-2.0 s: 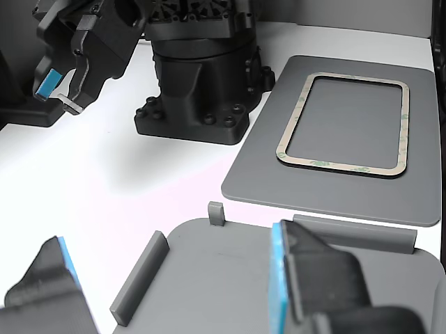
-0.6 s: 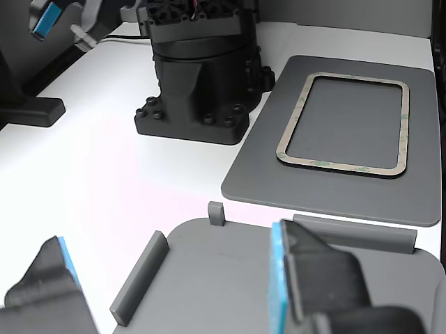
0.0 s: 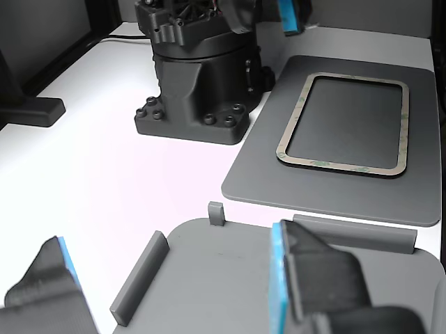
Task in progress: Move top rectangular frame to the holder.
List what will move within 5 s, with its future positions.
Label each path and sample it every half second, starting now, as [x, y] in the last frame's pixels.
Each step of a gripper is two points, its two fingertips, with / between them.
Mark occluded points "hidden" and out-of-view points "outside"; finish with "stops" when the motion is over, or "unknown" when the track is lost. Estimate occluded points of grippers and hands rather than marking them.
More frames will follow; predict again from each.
rectangular frame with beige tape: [351, 121] [351, 121] [351, 121] [351, 121] [351, 121] [351, 120] [351, 120] [376, 104] [390, 102] [360, 151] [330, 200]
left gripper: [241, 31]/[293, 34] [319, 102]/[348, 91] [350, 139]/[368, 123] [352, 155]/[365, 138] [353, 170]/[362, 153] [352, 173]/[359, 160] [351, 175]/[355, 166] [359, 151]/[365, 145] [350, 139]/[359, 134] [273, 171]/[285, 170] [197, 203]/[212, 205]

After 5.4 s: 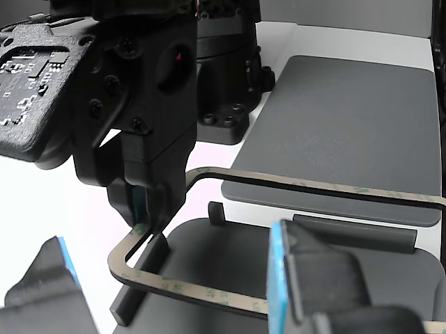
rectangular frame with beige tape: [307, 239] [298, 272] [292, 297] [292, 295] [291, 294] [291, 297] [290, 301] stops
left gripper: [136, 228]/[153, 233] [131, 257]/[148, 262] [127, 280]/[143, 285] [128, 281]/[144, 286] [128, 282]/[145, 287] [123, 283]/[147, 289] [118, 285]/[149, 291] [76, 234]/[116, 246] [10, 148]/[60, 171] [20, 122]/[63, 140] [30, 96]/[67, 108]

